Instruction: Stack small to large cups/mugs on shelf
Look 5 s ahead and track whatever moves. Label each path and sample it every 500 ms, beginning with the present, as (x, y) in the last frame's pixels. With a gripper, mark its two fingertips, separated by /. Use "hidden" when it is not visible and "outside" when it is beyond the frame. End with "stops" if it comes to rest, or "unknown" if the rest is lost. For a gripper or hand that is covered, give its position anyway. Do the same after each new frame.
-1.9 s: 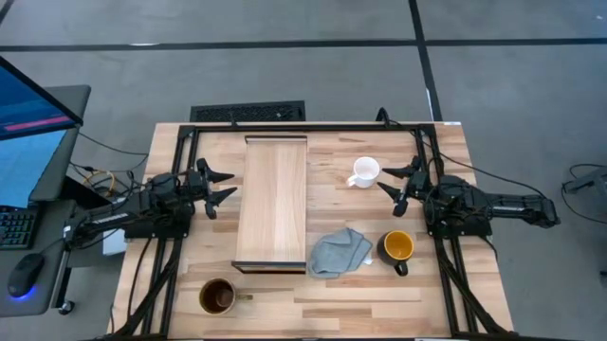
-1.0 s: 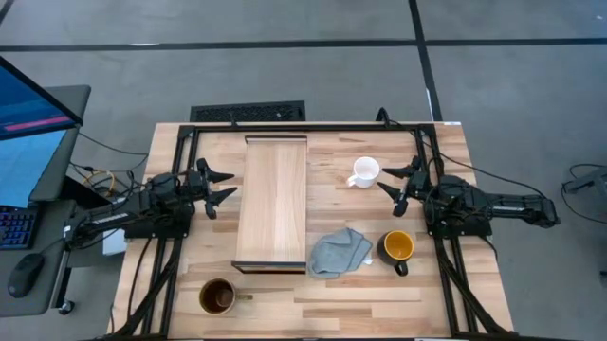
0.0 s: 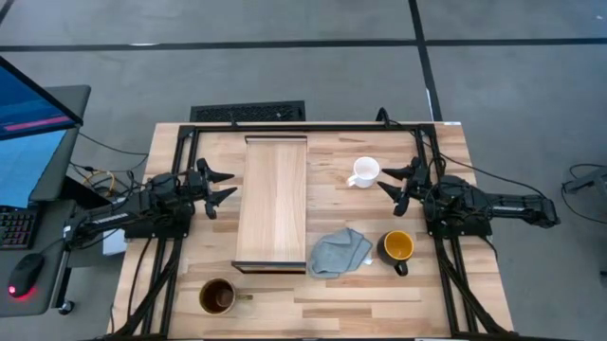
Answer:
robot's left gripper: (235, 176)/(237, 188) (235, 176)/(237, 188) (235, 176)/(237, 188) (233, 184)/(233, 197) (221, 195)/(216, 208) (211, 190)/(205, 204) (221, 185)/(217, 200) (224, 205)/(219, 217) (213, 248)/(209, 254) (212, 266)/(209, 272) (215, 276)/(210, 289)

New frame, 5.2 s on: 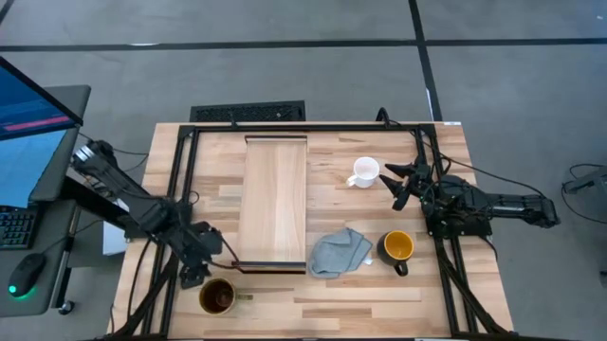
robot's left gripper: (212, 263)/(210, 276) (216, 272)/(214, 286) (218, 269)/(217, 283) (214, 273)/(215, 286) stops

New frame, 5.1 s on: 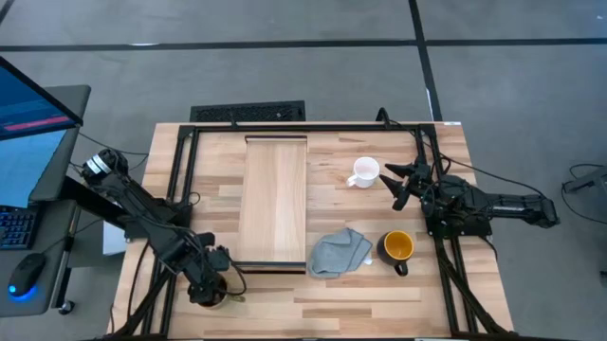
olive green mug: (214, 291) (213, 284) (212, 281) (211, 279) (208, 276) (209, 266) (220, 245) (250, 198) (262, 171) (267, 165) (270, 160)
robot's left gripper: (215, 274)/(215, 276) (213, 267)/(213, 269) (210, 262)/(210, 263) (209, 262)/(209, 263) (207, 258)/(207, 259) (202, 252)/(202, 254) (219, 227)/(219, 228) (242, 180)/(242, 182) (256, 152)/(257, 154) (265, 149)/(265, 151) (264, 148)/(265, 149)

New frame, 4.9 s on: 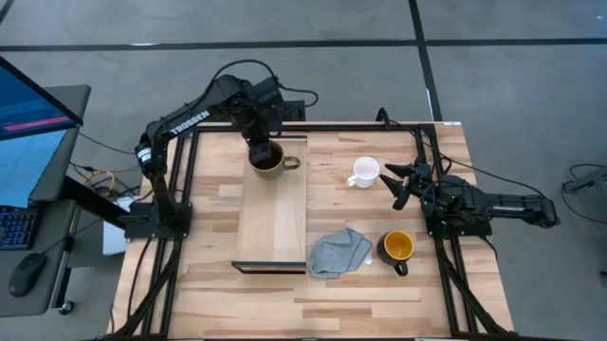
robot's left gripper: (264, 147)/(264, 148) (263, 146)/(264, 148) (263, 145)/(264, 148) (263, 145)/(265, 150) (260, 135)/(261, 142) stops

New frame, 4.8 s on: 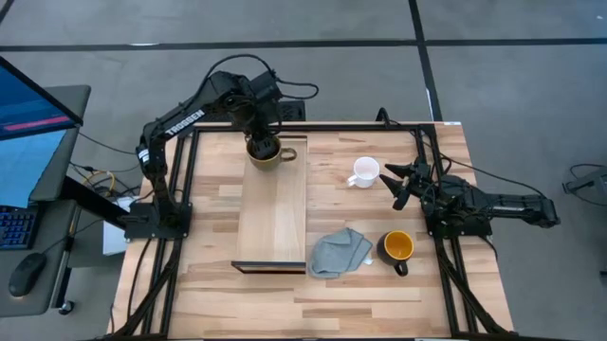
robot's left gripper: (266, 137)/(268, 143) (248, 136)/(250, 144) (224, 157)/(224, 167) (229, 188)/(229, 197) (234, 201)/(234, 209) (235, 203)/(234, 211) stops
robot's right gripper: (380, 175)/(385, 165) (380, 175)/(385, 165) (379, 176)/(385, 165) (379, 176)/(385, 166) (379, 176)/(385, 166) (379, 176)/(385, 166) (379, 176)/(385, 166) (391, 177)/(394, 162) (382, 188)/(386, 175) (386, 229)/(392, 221) (403, 266)/(411, 262)

